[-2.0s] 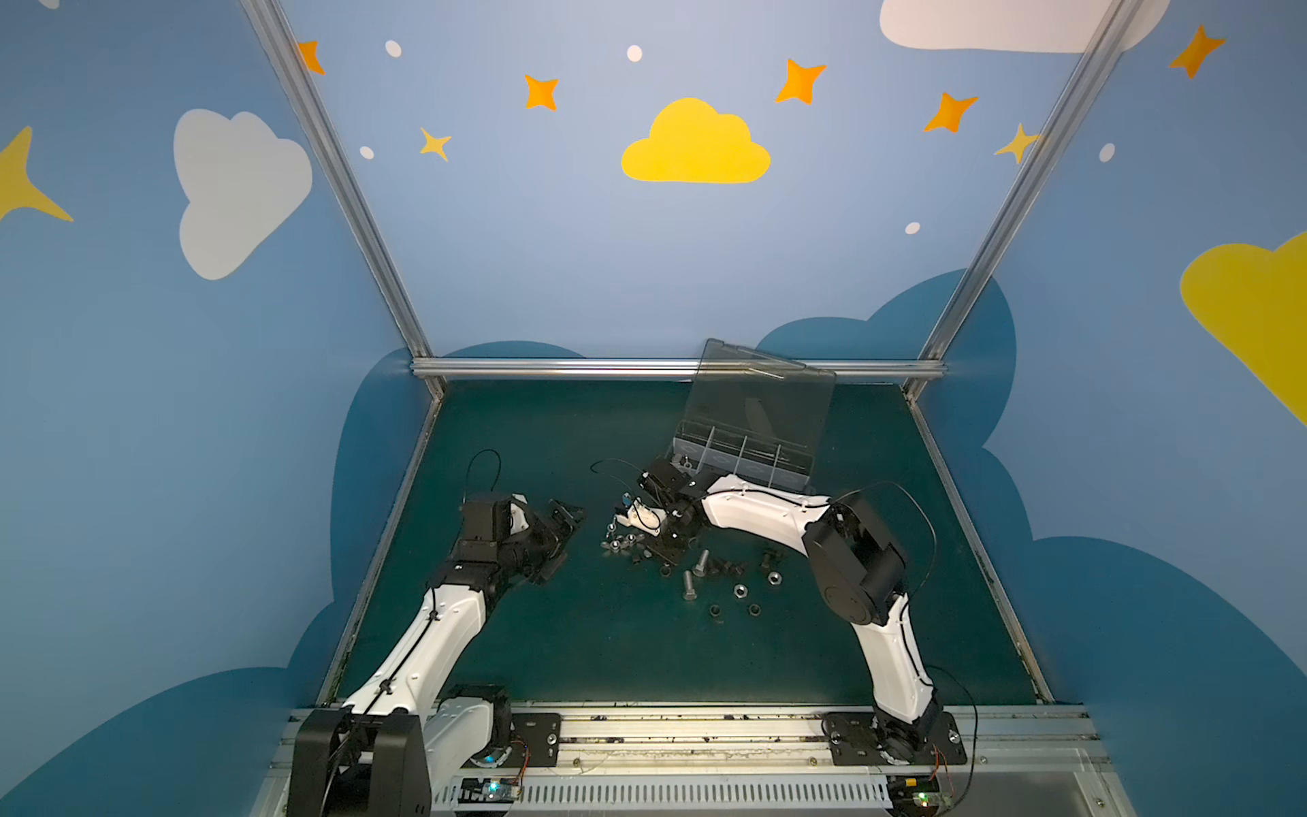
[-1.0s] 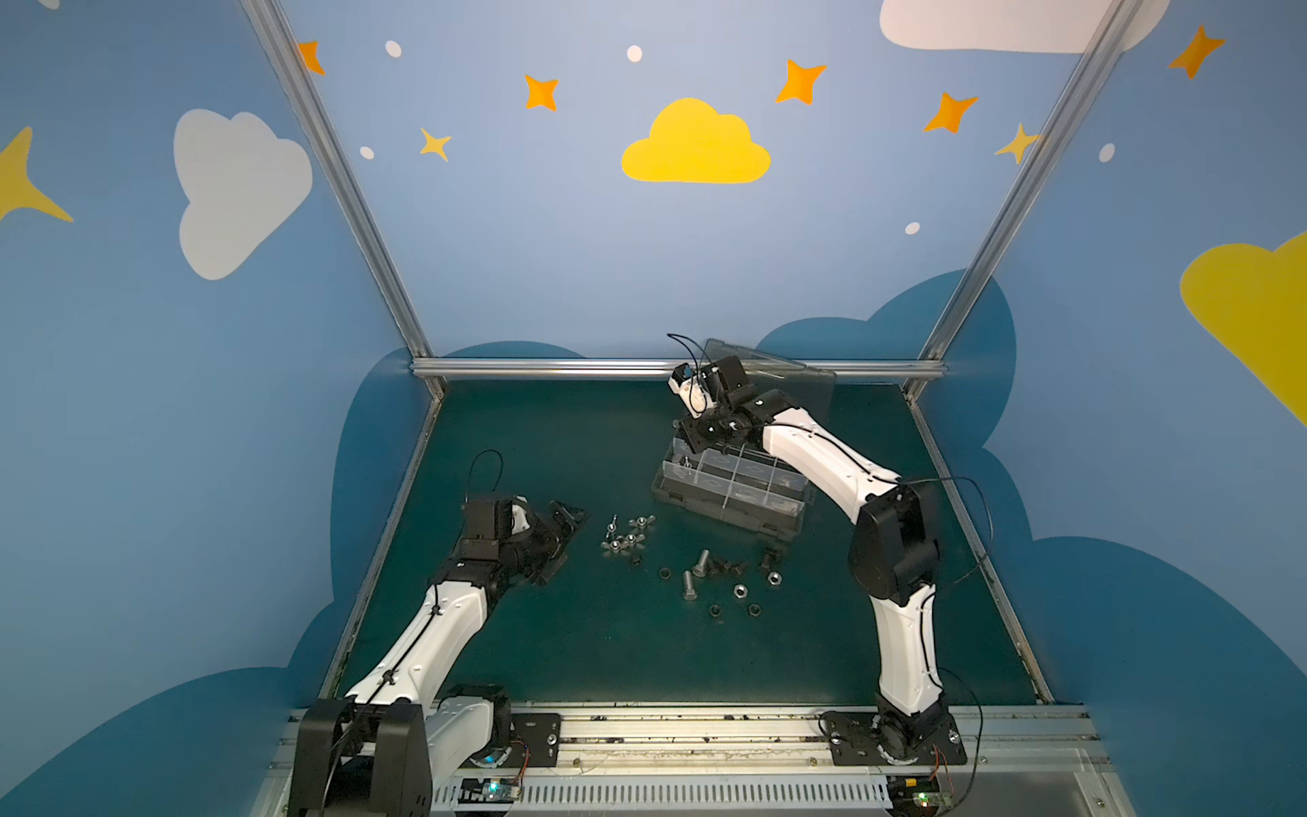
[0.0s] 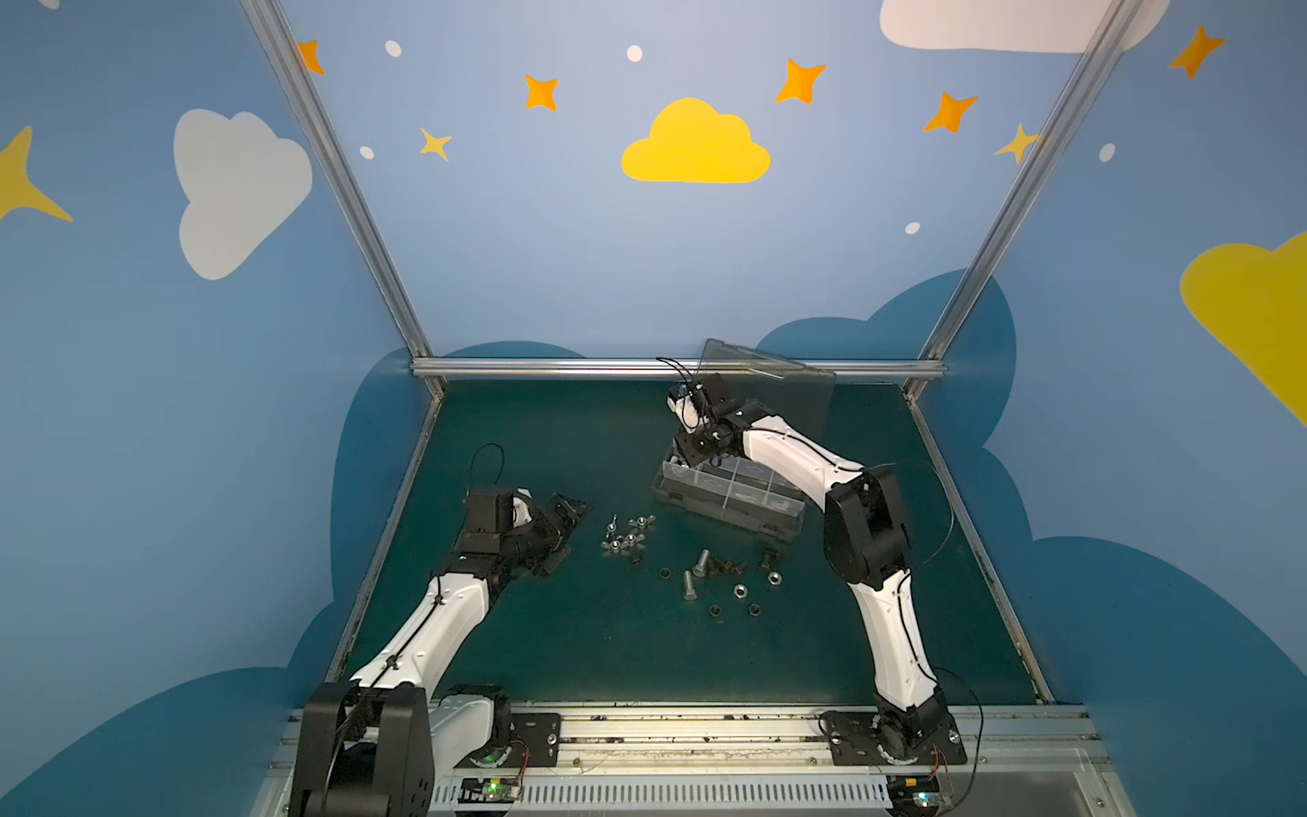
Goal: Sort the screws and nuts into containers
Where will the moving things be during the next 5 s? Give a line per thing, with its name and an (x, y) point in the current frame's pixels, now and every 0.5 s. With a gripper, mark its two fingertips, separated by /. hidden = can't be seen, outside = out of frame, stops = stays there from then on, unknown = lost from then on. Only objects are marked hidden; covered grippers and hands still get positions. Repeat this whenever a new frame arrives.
right gripper: (676, 453)/(684, 460) (669, 474)/(679, 482) (658, 501)/(668, 509) (647, 523)/(657, 531) (635, 521)/(646, 531) (633, 522)/(643, 533) (633, 525)/(642, 533) (634, 525)/(641, 531) (636, 524)/(642, 530) (647, 506)/(653, 512) (671, 454)/(677, 460)

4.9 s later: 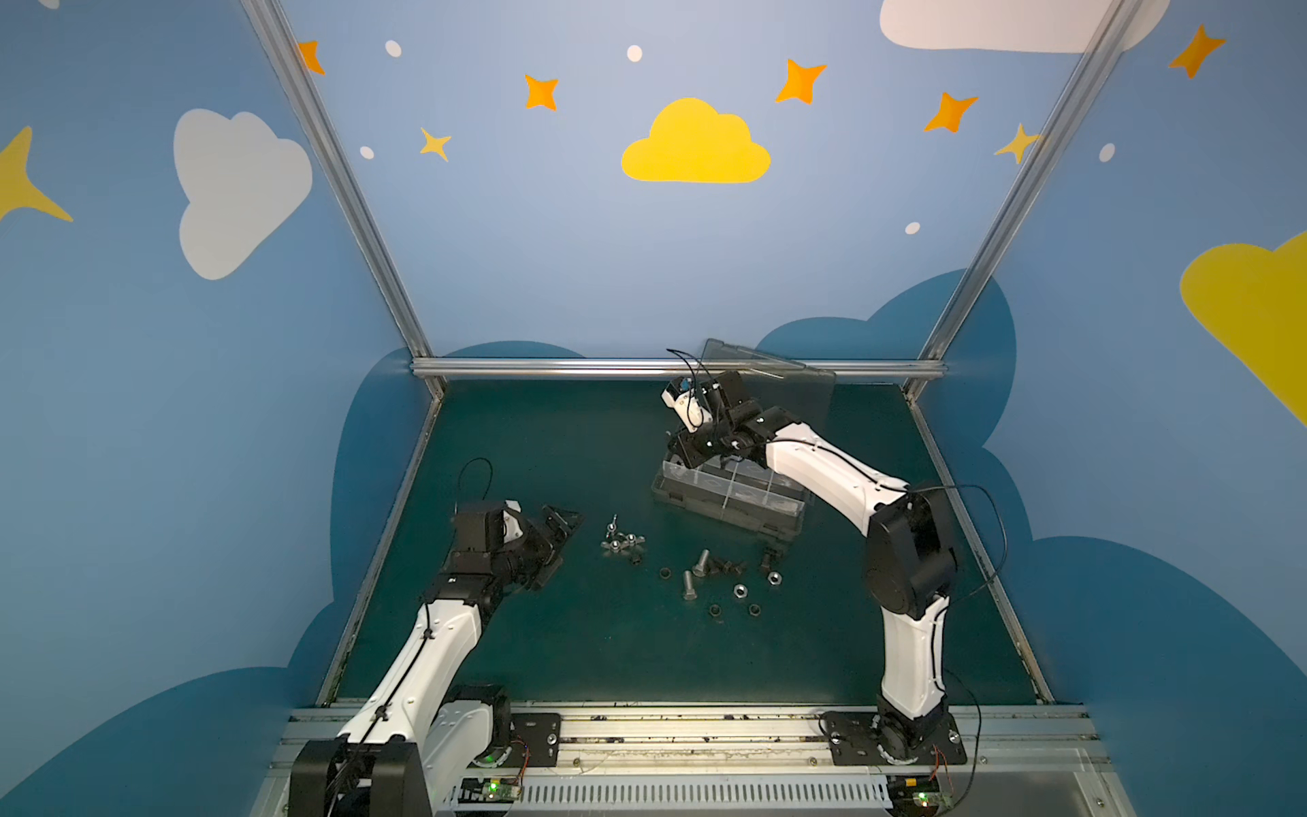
right gripper: (670, 453)/(676, 460) (676, 456)/(683, 462) (678, 460)/(687, 467) (669, 480)/(679, 491) (645, 525)/(655, 535) (629, 540)/(639, 550) (627, 543)/(637, 554) (625, 547)/(635, 557) (626, 546)/(634, 554) (631, 545)/(637, 551) (656, 498)/(662, 504)

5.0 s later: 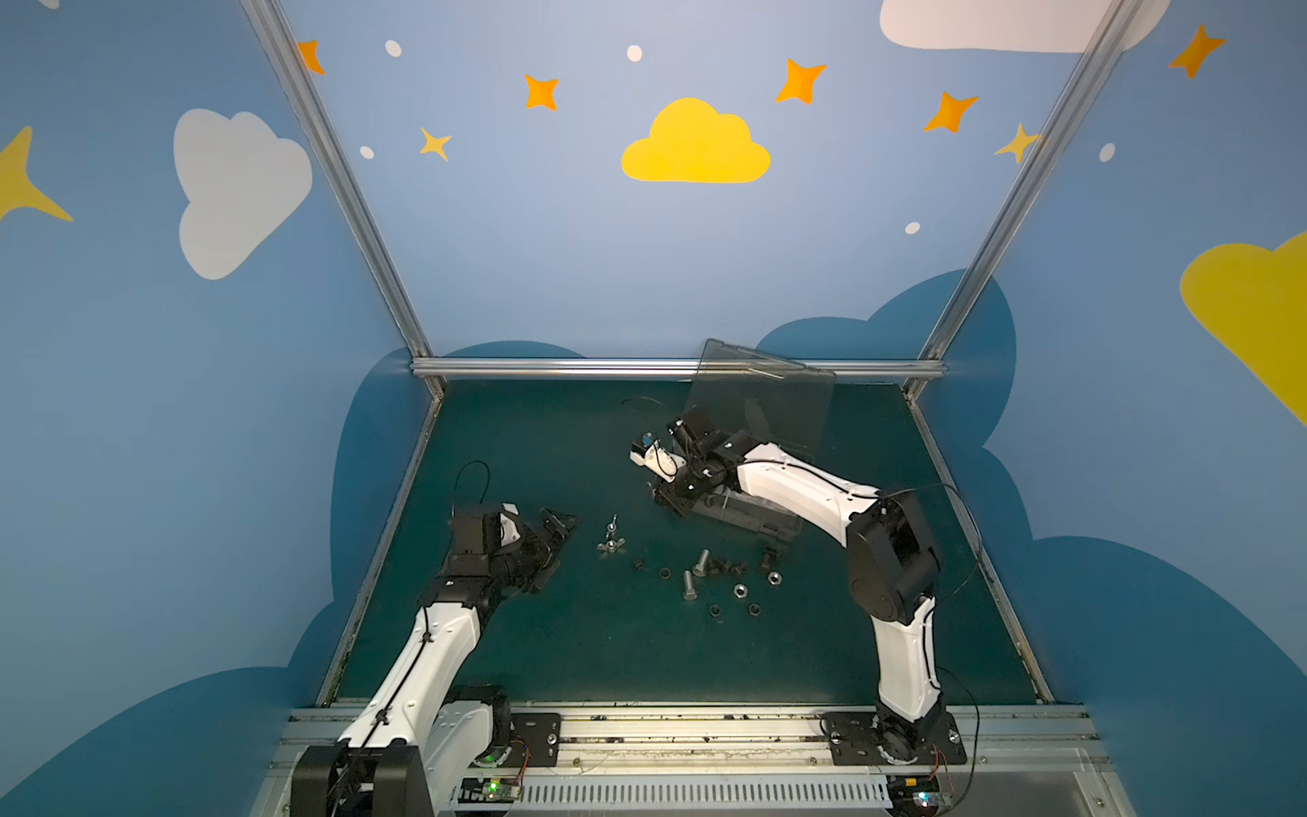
left gripper: (576, 529)/(570, 515) (576, 529)/(570, 515) (579, 528)/(572, 514) (594, 523)/(588, 508) (621, 511)/(617, 495) (622, 518)/(621, 501) (612, 530)/(622, 519) stops
right gripper: (656, 498)/(662, 504) (680, 451)/(686, 458) (681, 459)/(690, 466) (688, 459)/(698, 469) (698, 483)/(711, 495) (711, 501)/(723, 513) stops

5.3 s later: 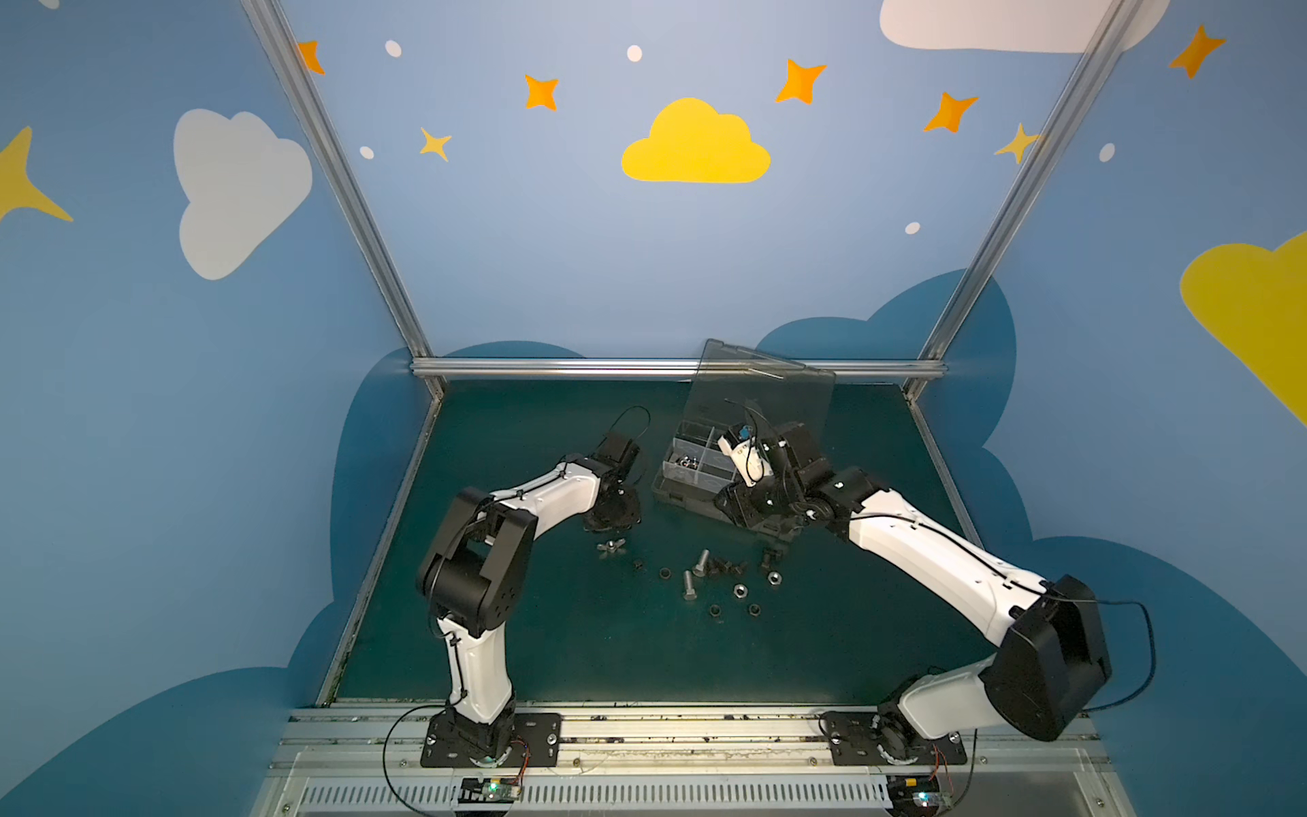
left gripper: (621, 527)/(627, 523) (646, 495)/(651, 490) (672, 464)/(676, 458) (682, 462)/(689, 454) (680, 459)/(687, 449) (652, 511)/(655, 496) (633, 550)/(633, 531) (629, 554)/(631, 535) (625, 557)/(630, 540) stops

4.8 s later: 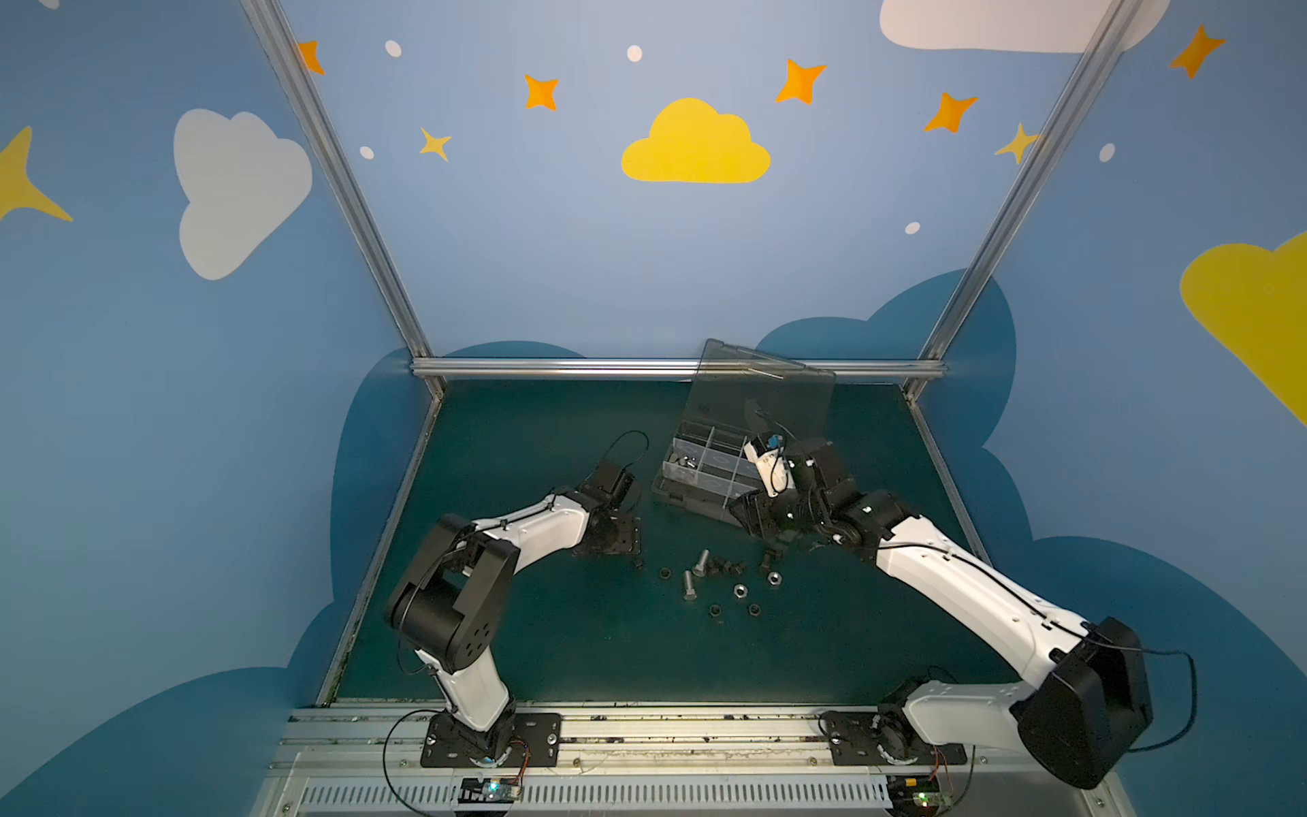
left gripper: (619, 556)/(631, 545) (615, 554)/(627, 545) (613, 554)/(626, 545) (610, 555)/(624, 548) (609, 555)/(621, 549) (611, 554)/(619, 549) (621, 532)/(629, 528) (652, 486)/(659, 482) (683, 451)/(689, 447) (683, 460)/(693, 453) (678, 472)/(686, 461)

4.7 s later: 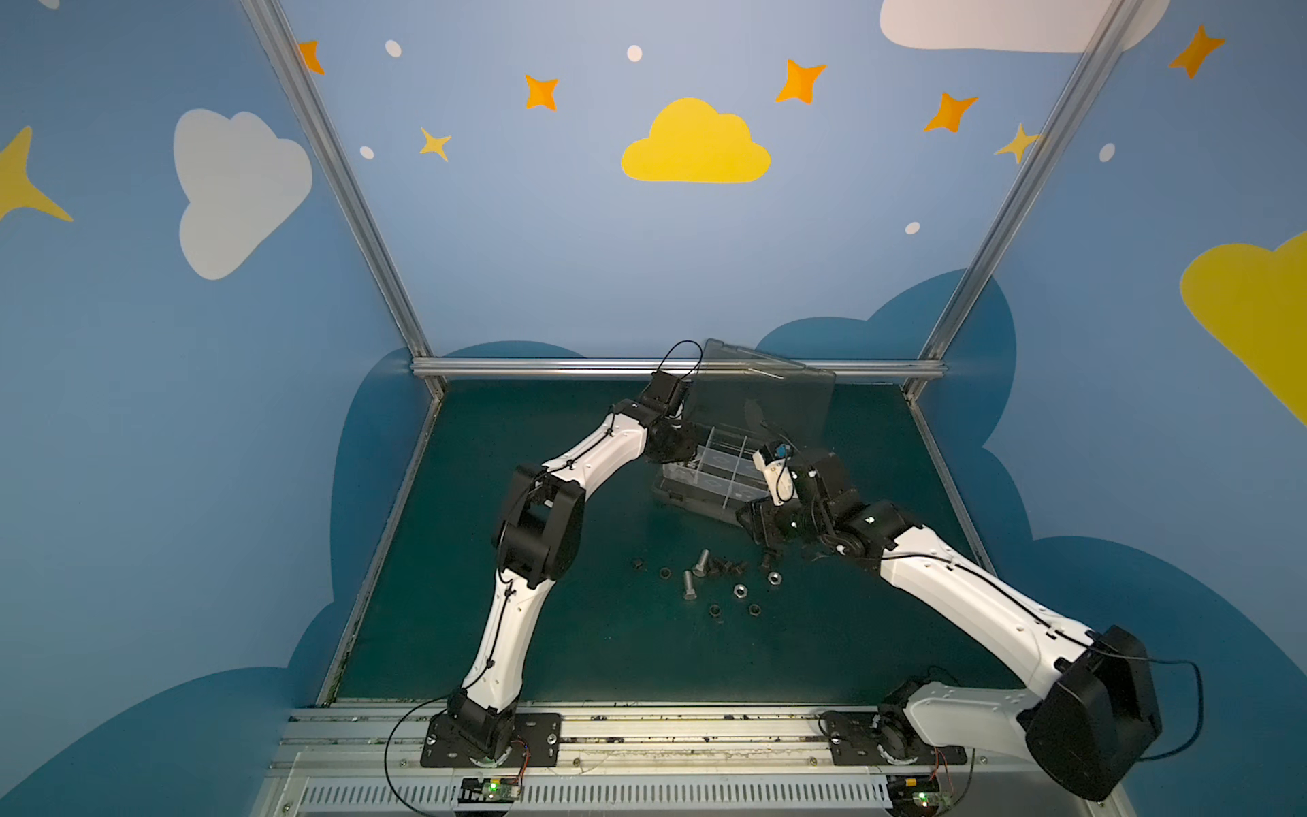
left gripper: (682, 462)/(694, 453) (674, 479)/(680, 466) (661, 504)/(661, 488) (641, 528)/(638, 512) (626, 534)/(622, 518) (617, 534)/(611, 517) (606, 529)/(600, 514) (593, 527)/(587, 513) (583, 528)/(576, 514) stops
right gripper: (735, 513)/(747, 527) (734, 520)/(746, 535) (726, 534)/(738, 548) (708, 551)/(720, 565) (689, 559)/(701, 574) (673, 565)/(685, 577) (664, 567)/(676, 580) (641, 569)/(654, 581) (622, 570)/(635, 582) stops

